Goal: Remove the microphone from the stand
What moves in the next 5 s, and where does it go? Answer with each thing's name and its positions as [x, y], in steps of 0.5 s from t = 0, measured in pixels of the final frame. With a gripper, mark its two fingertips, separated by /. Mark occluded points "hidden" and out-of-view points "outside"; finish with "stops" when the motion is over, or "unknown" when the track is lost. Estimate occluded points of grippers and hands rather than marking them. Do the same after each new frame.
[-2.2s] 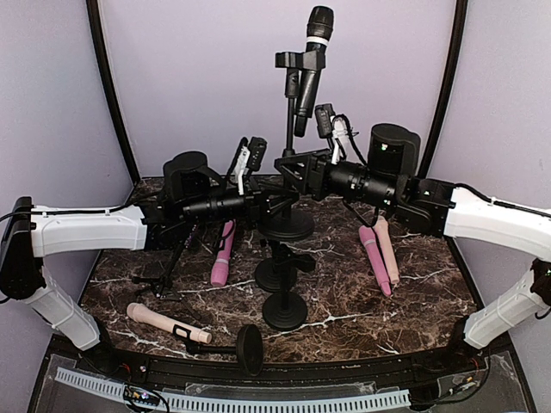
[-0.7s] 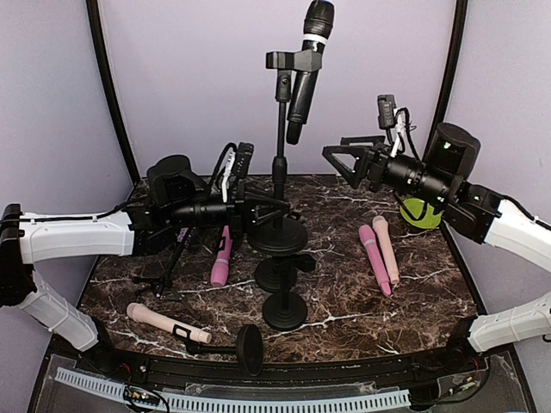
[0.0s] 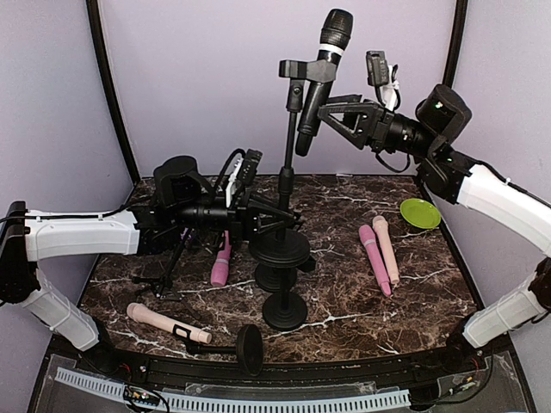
black microphone with white band: [325, 78] [330, 79] [334, 95] [306, 115] [309, 118] [330, 117] [353, 131] [373, 129] [400, 145] [405, 156] [386, 184]
black round-base microphone stand: [287, 178] [288, 179] [285, 188] [281, 199] [286, 201] [296, 201] [309, 201] [326, 193] [348, 200] [355, 218] [346, 242]
robot's left gripper: [292, 215]/[292, 219] [292, 215]/[292, 219] [286, 217]/[286, 222] [286, 215]/[286, 220] [288, 217]/[287, 221] [301, 217]/[299, 222] [309, 220]/[307, 224] [324, 206]/[324, 211] [343, 195]/[345, 211] [345, 190]/[346, 211] [336, 192]/[340, 213]
robot's right gripper: [319, 112]/[313, 105] [312, 114]/[309, 111] [328, 129]/[328, 124] [321, 161]/[321, 150] [326, 139]/[322, 124] [338, 138]/[317, 120] [339, 130]/[329, 118] [349, 126]/[347, 118] [377, 140]/[383, 135] [385, 147]/[393, 143] [370, 174]/[379, 170]

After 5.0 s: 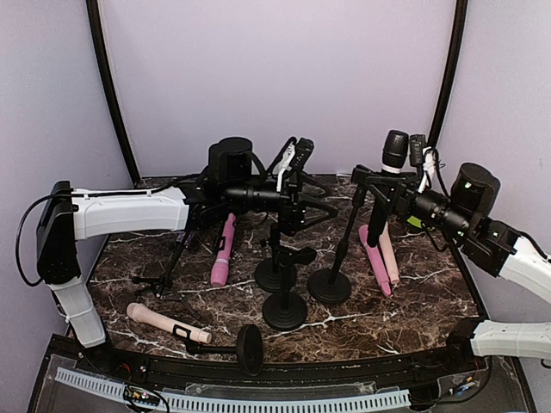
black microphone with white band: [386, 185] [377, 191] [368, 197] [364, 200] [366, 210] [361, 247] [332, 261] [313, 265] [308, 264] stops
black round-base microphone stand: [346, 243] [340, 249] [334, 255] stops
pink microphone: [375, 258] [375, 258] [375, 258] [375, 258] [375, 258] [376, 258] [391, 256] [398, 255] stops
peach microphone: [387, 249] [387, 249] [387, 249] [387, 249] [387, 249] [388, 249] [402, 247] [409, 247] stops
robot's left gripper: [330, 192]/[335, 212] [305, 174]/[313, 193] [304, 179]/[311, 198] [320, 177]/[324, 198] [338, 189]/[341, 202] [335, 193]/[337, 203] [334, 194]/[336, 210] [337, 194]/[339, 214] [340, 192]/[343, 212] [329, 184]/[335, 207] [323, 178]/[328, 202]
robot's right gripper: [367, 179]/[376, 175] [348, 193]/[356, 186] [345, 211]/[358, 198] [351, 210]/[369, 194] [357, 180]/[372, 168] [353, 186]/[363, 179] [351, 188]/[366, 178] [351, 194]/[365, 181] [345, 199]/[353, 192] [343, 193]/[351, 187] [341, 193]/[349, 188]

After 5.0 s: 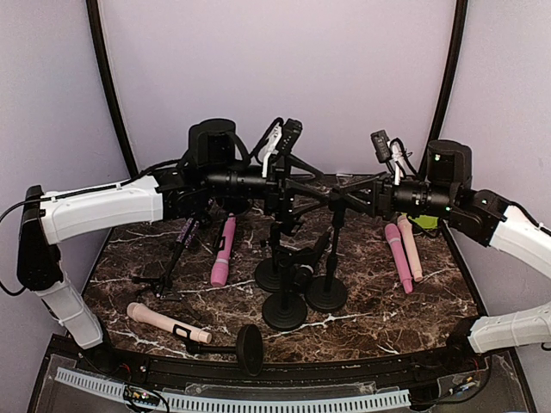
black round-base microphone stand: [333, 259] [333, 268] [333, 271] stops
glittery microphone with silver head: [196, 214] [196, 214] [196, 214] [196, 214] [196, 214] [196, 214] [196, 214] [196, 214] [196, 211] [201, 185] [207, 154]
black tripod microphone stand: [173, 262] [173, 262] [173, 262] [173, 262] [173, 262] [173, 262] [173, 262] [173, 262] [166, 258] [167, 244] [170, 227]
robot's left gripper: [323, 178]/[328, 202] [339, 193]/[344, 216] [338, 207]/[341, 225] [313, 181]/[321, 201] [243, 181]/[261, 194] [169, 215]/[195, 220] [180, 226]/[197, 231] [187, 229]/[193, 231] [186, 229]/[189, 230] [176, 205]/[180, 206] [184, 190]/[187, 191]
robot's right gripper: [341, 193]/[349, 188] [340, 210]/[348, 204] [345, 215]/[360, 206] [339, 231]/[352, 225] [343, 222]/[364, 215] [353, 203]/[378, 199] [357, 203]/[382, 200] [359, 199]/[384, 197] [360, 179]/[388, 181] [376, 167]/[403, 172] [362, 151]/[387, 152]

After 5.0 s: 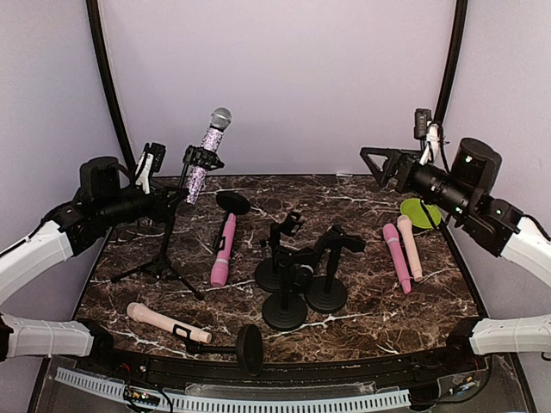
glittery microphone with silver head: [208, 153] [226, 137] [232, 145] [208, 143] [168, 136] [159, 142] [152, 146] [142, 155] [138, 159] stops
black tripod microphone stand: [170, 226] [183, 217] [188, 226] [182, 223] [167, 211] [162, 211] [160, 214] [160, 219] stops
robot's left gripper: [184, 190]/[187, 191] [209, 172]/[209, 174] [216, 188]/[215, 190] [185, 185]/[188, 187] [162, 176]/[165, 177] [163, 184]/[166, 184] [159, 189]/[163, 189] [153, 199]/[162, 201] [140, 195]/[157, 199] [145, 198]/[160, 201] [147, 200]/[161, 202]
robot's right gripper: [362, 151]/[387, 152] [290, 141]/[307, 135] [273, 129]/[287, 122] [288, 139]/[306, 131] [312, 145]/[333, 137] [311, 154]/[335, 147] [308, 157]/[333, 150] [308, 157]/[333, 150] [312, 160]/[336, 152] [316, 165]/[340, 157] [321, 166]/[345, 158]

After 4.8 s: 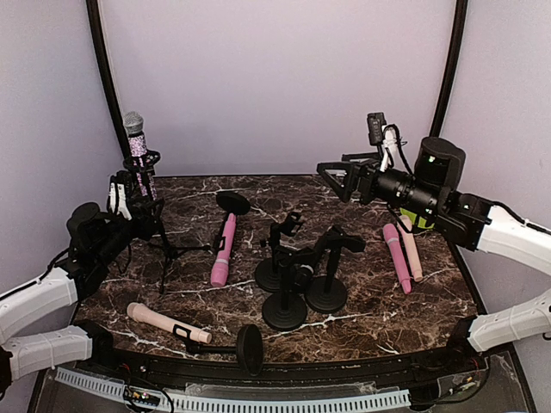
glittery microphone with silver head: [139, 156] [138, 159] [138, 159] [138, 158] [136, 154] [141, 148] [153, 144] stops
black tripod microphone stand: [160, 220] [159, 222] [159, 222] [159, 220] [158, 214] [165, 206] [176, 203] stops
robot's left gripper: [148, 198]/[162, 200] [145, 202]/[159, 204] [148, 197]/[157, 198] [153, 193]/[156, 194] [149, 184]/[152, 184] [164, 174]/[167, 174] [171, 173]/[175, 173] [163, 173]/[180, 175] [146, 177]/[167, 178] [141, 210]/[156, 207] [155, 211]/[170, 217]
robot's right gripper: [318, 168]/[342, 159] [322, 167]/[346, 159] [322, 168]/[346, 159] [322, 168]/[346, 159] [322, 170]/[345, 162] [323, 175]/[347, 166] [327, 176]/[352, 168] [333, 175]/[357, 168] [353, 162]/[380, 159] [366, 161]/[392, 160] [367, 166]/[388, 166]

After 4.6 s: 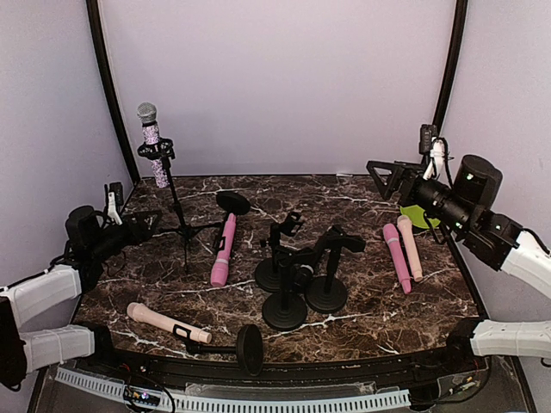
robot's left gripper: [147, 215]/[161, 212] [152, 209]/[167, 216] [155, 205]/[166, 213] [162, 203]/[170, 210] [166, 200]/[172, 206] [169, 205]/[173, 209] [171, 207]/[174, 209] [169, 207]/[172, 209] [168, 207]/[170, 207] [167, 210]/[170, 209] [167, 214]/[169, 212]
robot's right gripper: [368, 164]/[393, 164] [367, 166]/[387, 166] [366, 166]/[385, 167] [363, 167]/[382, 170] [364, 168]/[383, 172] [366, 166]/[386, 170] [366, 168]/[386, 172] [367, 170]/[387, 173] stops

